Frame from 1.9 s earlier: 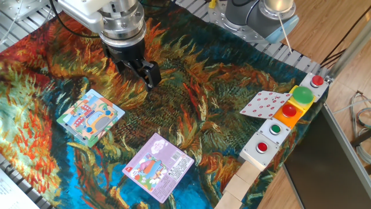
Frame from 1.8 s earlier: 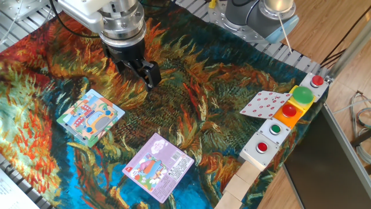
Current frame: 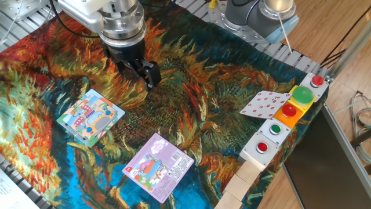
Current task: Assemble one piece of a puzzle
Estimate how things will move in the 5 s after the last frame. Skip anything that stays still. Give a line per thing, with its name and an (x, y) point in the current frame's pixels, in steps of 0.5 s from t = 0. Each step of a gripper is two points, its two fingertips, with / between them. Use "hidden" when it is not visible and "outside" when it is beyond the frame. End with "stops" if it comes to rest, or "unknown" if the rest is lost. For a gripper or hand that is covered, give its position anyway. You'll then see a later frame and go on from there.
gripper: (149, 87)/(124, 69) (149, 87)/(124, 69) (149, 87)/(124, 69) (134, 87)/(130, 85) (129, 96)/(125, 93) (131, 100)/(128, 98) (128, 99)/(126, 97) (129, 103)/(124, 101) (133, 117)/(128, 114) (140, 126)/(134, 124) (148, 134)/(136, 128)

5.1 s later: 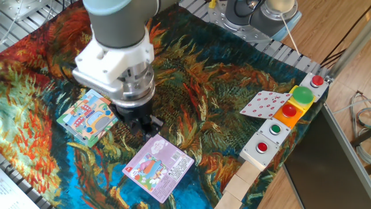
gripper: (147, 137)/(136, 132) (140, 140)/(130, 135) (138, 140)/(130, 136) (139, 143)/(130, 137) (143, 152)/(132, 144) (147, 154)/(134, 145) (148, 165)/(135, 156) (149, 165)/(135, 155) (156, 168)/(144, 158) stops

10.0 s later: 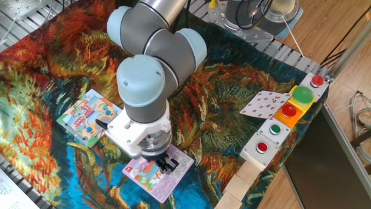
blue and orange puzzle piece: (152, 168) (152, 168) (152, 169) (151, 169) (150, 167) (147, 164) (143, 156) (141, 149) (133, 142) (125, 135) (116, 129)
gripper: (164, 171)/(151, 160) (163, 172)/(150, 161) (163, 171)/(150, 162) (160, 170)/(152, 164) (159, 167)/(153, 163) (154, 163)/(149, 159) (151, 159)/(148, 157) (147, 147)/(144, 145) (139, 140)/(139, 139) (130, 131)/(130, 131) (119, 125)/(119, 125)

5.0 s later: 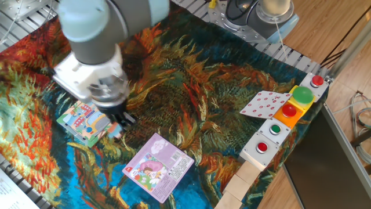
blue and orange puzzle piece: (116, 129) (105, 125) (96, 120) (89, 116) (83, 112) (78, 110) stops
gripper: (122, 127)/(121, 126) (112, 122)/(112, 122) (103, 117)/(102, 117) (96, 113)/(96, 113) (88, 108)/(87, 107) (85, 106)/(84, 106) stops

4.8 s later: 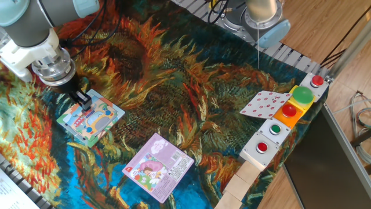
gripper: (84, 106)/(83, 105) (84, 106)/(84, 105) (85, 107)/(83, 105) (86, 108)/(82, 105) (86, 109)/(82, 105) (87, 109)/(81, 105) (87, 109)/(81, 105) (86, 109)/(81, 105) (86, 110)/(80, 105) (85, 108)/(80, 104) (81, 113)/(81, 113)

